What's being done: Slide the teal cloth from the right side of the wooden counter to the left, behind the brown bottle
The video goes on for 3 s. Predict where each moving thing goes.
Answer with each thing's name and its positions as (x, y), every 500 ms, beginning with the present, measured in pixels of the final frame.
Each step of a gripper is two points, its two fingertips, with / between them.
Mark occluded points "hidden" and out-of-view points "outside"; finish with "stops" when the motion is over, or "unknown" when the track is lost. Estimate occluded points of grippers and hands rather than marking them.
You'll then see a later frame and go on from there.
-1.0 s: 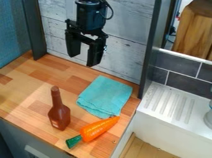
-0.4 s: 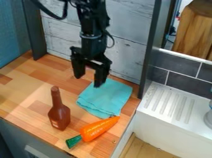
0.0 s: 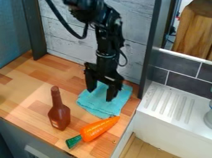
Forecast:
teal cloth: (105, 97) (102, 96) (86, 94) (60, 86) (53, 84) (46, 82) (45, 81)
black robot gripper: (92, 91)/(110, 101) (90, 94)/(106, 104) (73, 90)/(89, 102) (49, 83)/(64, 93) (39, 79)/(56, 89) (33, 69)/(49, 80) (32, 52)/(48, 61)

